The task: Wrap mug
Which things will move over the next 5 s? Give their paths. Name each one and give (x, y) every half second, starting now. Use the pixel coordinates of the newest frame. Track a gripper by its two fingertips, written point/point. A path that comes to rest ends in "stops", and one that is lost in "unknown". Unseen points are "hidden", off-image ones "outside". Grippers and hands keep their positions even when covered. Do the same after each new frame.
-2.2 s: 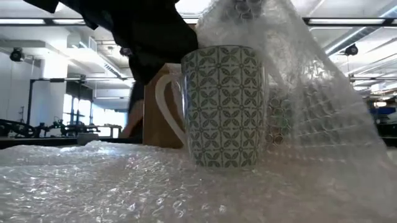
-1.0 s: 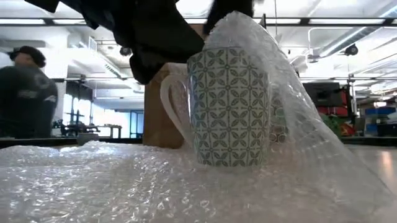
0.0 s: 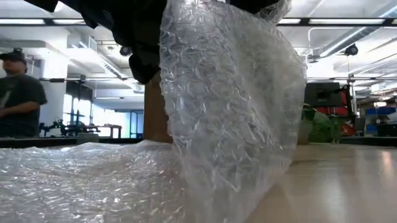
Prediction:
patterned mug: (225, 107) (227, 106) (226, 106) (230, 105) (238, 104) (246, 103) (253, 102) (258, 101) (255, 99) (259, 99) (252, 99)
bubble wrap sheet: (177, 131) (178, 129) (177, 131) (182, 131) (188, 129) (194, 128) (200, 127) (209, 127) (218, 129) (218, 128) (209, 128)
left gripper: (202, 77)/(215, 63) (204, 76)/(217, 63) (203, 76)/(216, 63) (202, 77)/(216, 63) (205, 75)/(220, 61) (210, 72)/(225, 57) (215, 69)/(230, 53) (217, 68)/(232, 52) (216, 68)/(231, 52) stops
right gripper: (226, 61)/(238, 61) (234, 63)/(246, 63) (232, 62)/(245, 62) (232, 57)/(244, 57) (240, 53)/(253, 53) (252, 52)/(264, 52) (264, 52)/(276, 52) (268, 46)/(281, 46) (267, 43)/(280, 43) (275, 46)/(287, 46) (264, 42)/(276, 42)

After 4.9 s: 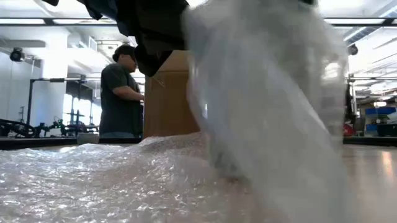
patterned mug: (254, 99) (246, 99) stops
bubble wrap sheet: (210, 128) (204, 128) (205, 129) (206, 129) (219, 129) (221, 129) (221, 129) (221, 129) (221, 129) (221, 129) (213, 127)
left gripper: (215, 67)/(230, 51) (212, 67)/(226, 51) (211, 68)/(225, 52) (210, 69)/(225, 53) (208, 68)/(226, 49) (151, 30)/(161, 12) outside outside outside outside outside
right gripper: (266, 43)/(279, 43) (254, 39)/(267, 39) (253, 39)/(265, 39) (251, 39)/(264, 39) (255, 40)/(273, 40) (264, 22)/(287, 25) (278, 49)/(301, 54) (292, 75)/(316, 82) (297, 87)/(320, 94) (293, 78)/(316, 87) (291, 76)/(314, 85)

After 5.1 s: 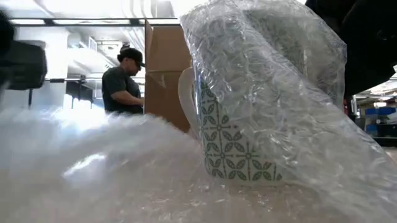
patterned mug: (246, 100) (246, 100) (246, 100) (246, 100) (246, 100) (247, 100) (248, 99) (243, 99) (242, 99) (239, 97) (238, 97)
bubble wrap sheet: (211, 126) (214, 127) (217, 128) (220, 129) (218, 129) (193, 120) (180, 110) (168, 110) stops
left gripper: outside outside outside (1, 149)/(11, 126) (2, 174)/(12, 170) (49, 71)/(63, 68) (145, 41)/(158, 36) (166, 25)/(179, 19) (163, 27)/(176, 20) outside (138, 35)/(153, 26)
right gripper: (290, 76)/(314, 85) (290, 75)/(313, 84) (289, 74)/(313, 84) (289, 74)/(313, 83) (289, 74)/(313, 83) (288, 73)/(312, 82) (287, 73)/(311, 82) (279, 68)/(301, 76) (261, 46)/(283, 52) (255, 32)/(276, 37) (246, 24)/(267, 29)

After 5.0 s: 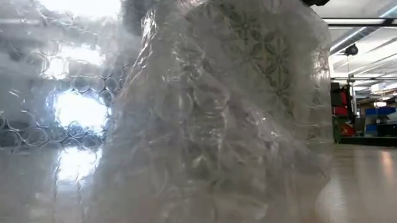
patterned mug: (238, 97) (240, 97) (241, 97) (241, 97) (262, 97) (261, 100) (260, 100) (261, 100) (269, 100) (274, 100) (276, 100)
bubble wrap sheet: (167, 108) (169, 108) (169, 108) (169, 108) (293, 98) (293, 98) (292, 98) (291, 99) (296, 99) (300, 99) (301, 98)
left gripper: (138, 35)/(153, 26) (139, 43)/(153, 33) (137, 12)/(151, 5) (24, 67)/(54, 45) (228, 53)/(241, 35) (220, 61)/(236, 45) (217, 62)/(233, 46) (218, 61)/(234, 46) (227, 62)/(243, 47) (233, 63)/(249, 48) (235, 63)/(251, 48)
right gripper: (246, 24)/(267, 29) (257, 32)/(278, 37) (258, 32)/(279, 37) (258, 32)/(279, 37) outside outside outside (292, 27)/(314, 25) (288, 28)/(308, 27) (285, 30)/(303, 30) (283, 31)/(300, 31)

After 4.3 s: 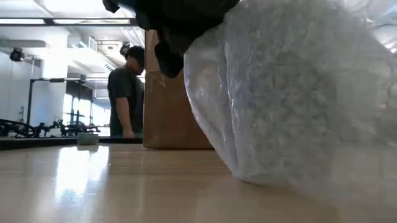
right gripper: (285, 29)/(304, 29) (284, 31)/(301, 31) (282, 32)/(299, 32) (282, 30)/(298, 30) (285, 34)/(300, 34) (282, 40)/(297, 40) (280, 45)/(295, 45) (280, 41)/(295, 41) stops

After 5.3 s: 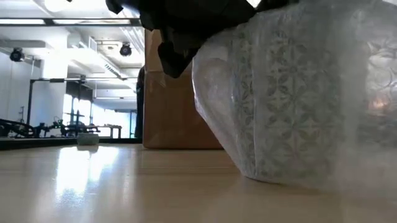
right gripper: (282, 45)/(296, 45) (282, 45)/(296, 45) (281, 44)/(295, 44) (281, 43)/(295, 43) (281, 43)/(295, 43) (280, 42)/(295, 42) (281, 39)/(296, 39) (285, 33)/(299, 33) stops

